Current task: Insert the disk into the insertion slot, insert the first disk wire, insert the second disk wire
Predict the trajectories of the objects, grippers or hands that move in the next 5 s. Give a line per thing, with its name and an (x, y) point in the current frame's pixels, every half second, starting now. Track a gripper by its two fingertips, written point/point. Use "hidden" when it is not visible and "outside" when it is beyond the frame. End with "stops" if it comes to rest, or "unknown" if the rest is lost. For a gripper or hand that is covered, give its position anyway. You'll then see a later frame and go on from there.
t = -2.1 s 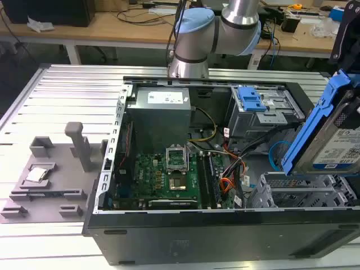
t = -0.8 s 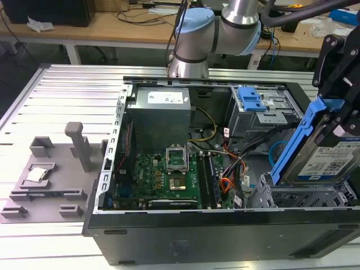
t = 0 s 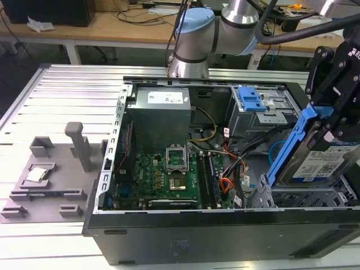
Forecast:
hard disk in blue caddy: (322, 148) (320, 148) (317, 152) (314, 155) (311, 159) (310, 160) (299, 179) (291, 190) stops
gripper: (305, 130)/(313, 145) (303, 131)/(312, 146) (299, 137)/(307, 152) (295, 142)/(302, 157) (291, 147)/(298, 162) (291, 148)/(298, 163) (290, 146)/(299, 165) (292, 154)/(295, 158) (293, 156)/(294, 156) (296, 156)/(296, 156) (309, 156)/(309, 157)

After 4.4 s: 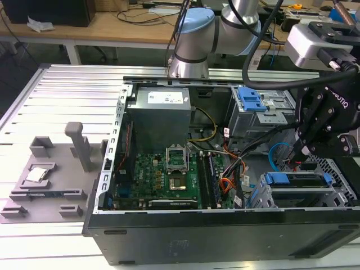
gripper: (294, 156)/(294, 156) (308, 156)/(308, 157) (314, 153)/(314, 154) (312, 156)/(312, 156) (309, 151)/(315, 161) (307, 154)/(312, 164) (305, 159)/(310, 169) (306, 161)/(309, 168) (306, 162)/(308, 166) (307, 164)/(309, 168) (310, 169)/(312, 173)

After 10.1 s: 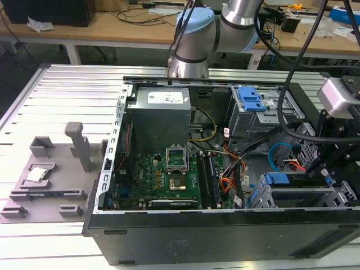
gripper: (311, 170)/(312, 174) (311, 170)/(313, 174) (311, 169)/(312, 173) (309, 170)/(311, 174) (309, 171)/(311, 175) (312, 165)/(315, 173) (321, 155)/(323, 159) (330, 148)/(330, 148) (330, 148)/(330, 148) (329, 146)/(331, 150) (325, 138)/(332, 152)

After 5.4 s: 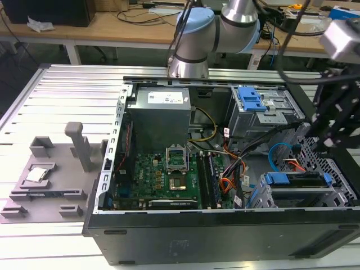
blue SATA data cable: (280, 153) (280, 153) (280, 153) (280, 153) (281, 152) (282, 154) (283, 156) (284, 159) stops
gripper: (305, 135)/(312, 148) (291, 138)/(297, 151) (287, 143)/(294, 155) (287, 144)/(294, 156) (290, 148)/(291, 151) (291, 151)/(292, 154) (295, 162)/(297, 166) (296, 166)/(298, 169) (296, 169)/(297, 172) (296, 170)/(297, 173) (295, 173)/(297, 176)

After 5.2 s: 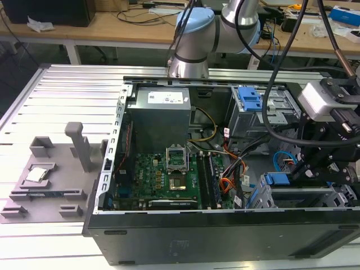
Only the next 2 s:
gripper: (295, 173)/(297, 176) (294, 171)/(297, 178) (296, 169)/(299, 176) (301, 162)/(305, 169) (308, 158)/(308, 158)

